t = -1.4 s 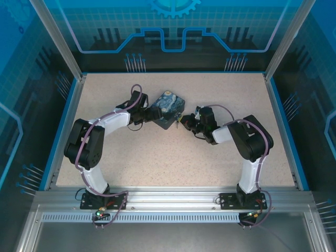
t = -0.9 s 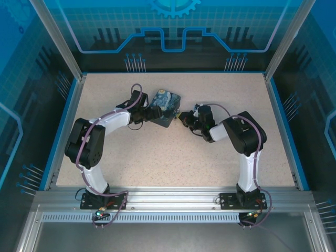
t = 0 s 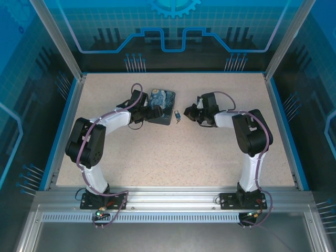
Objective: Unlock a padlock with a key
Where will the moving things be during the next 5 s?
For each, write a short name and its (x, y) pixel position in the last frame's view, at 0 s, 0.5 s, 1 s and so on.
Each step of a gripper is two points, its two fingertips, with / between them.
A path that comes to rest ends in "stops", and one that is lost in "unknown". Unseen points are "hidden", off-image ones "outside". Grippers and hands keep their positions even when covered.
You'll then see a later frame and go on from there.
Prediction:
small blue padlock: (177, 115) (177, 115) (177, 115) (177, 115) (177, 115) (180, 116) (187, 118) (203, 126) stops
small metal keys: (178, 121) (178, 121) (178, 121) (178, 121) (178, 121) (180, 121) (186, 123) (202, 131) (205, 133) stops
robot's left gripper: (143, 115)/(158, 113) (132, 115)/(149, 111) (126, 106)/(143, 100) (124, 104)/(141, 98) (125, 104)/(142, 99) (125, 106)/(142, 100) (125, 107)/(141, 100) (124, 110)/(140, 103) (108, 116)/(127, 111) (105, 119)/(124, 118) (105, 116)/(123, 116)
robot's right gripper: (185, 112)/(186, 113) (172, 106)/(173, 107) (155, 104)/(158, 105) (173, 103)/(182, 105) (173, 114)/(182, 113) (175, 115)/(182, 114) (188, 119)/(192, 118) (199, 123)/(214, 124) (213, 104)/(232, 109) (224, 112)/(244, 115) (225, 123)/(244, 124)

